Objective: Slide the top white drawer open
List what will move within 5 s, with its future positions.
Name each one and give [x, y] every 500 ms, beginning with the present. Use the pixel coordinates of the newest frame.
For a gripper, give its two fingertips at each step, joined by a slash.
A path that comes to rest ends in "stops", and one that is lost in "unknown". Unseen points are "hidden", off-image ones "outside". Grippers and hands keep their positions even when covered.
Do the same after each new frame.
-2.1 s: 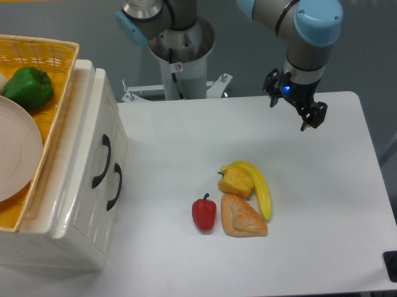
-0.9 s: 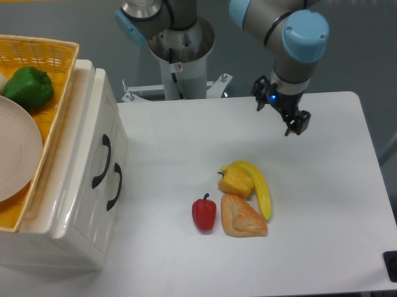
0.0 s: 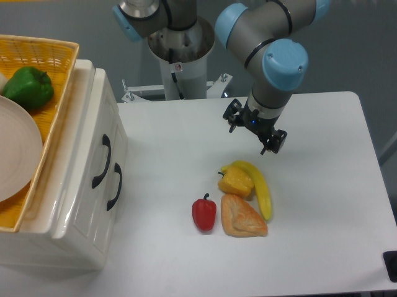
gripper: [261, 151]/[233, 131] [243, 156]/[210, 144] [218, 164]/[182, 157] [186, 165]/[149, 161] [171, 166]/[134, 163] [161, 165]/[124, 161] [149, 166]/[112, 161] [146, 164]/[108, 158] [145, 165]/[108, 157] stops

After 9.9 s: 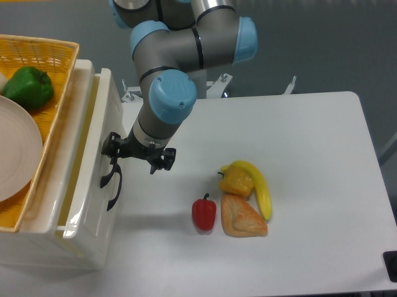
white drawer with black handle: [47, 163] [50, 163] [52, 163] [54, 163] [60, 163] [70, 163] [81, 163] [91, 163] [100, 163] [110, 163] [116, 163]
gripper: [151, 170]/[114, 161] [152, 170]/[115, 161] [157, 170]/[120, 162] [158, 170]/[121, 162] [159, 171]/[122, 163] [172, 169]/[136, 162] [183, 170]/[147, 164] [193, 170]/[157, 165] [199, 169]/[162, 165] [212, 168]/[176, 166] [216, 168]/[181, 166]

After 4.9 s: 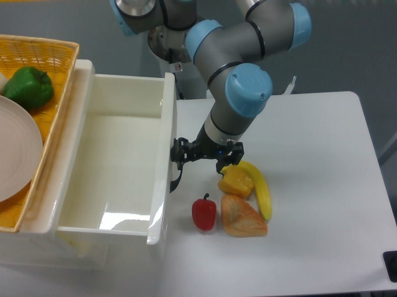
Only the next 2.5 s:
gripper: [216, 168]/[181, 167] [218, 168]/[182, 167] [217, 169]/[182, 167] [221, 168]/[187, 167] [218, 169]/[184, 167] [229, 169]/[194, 168]

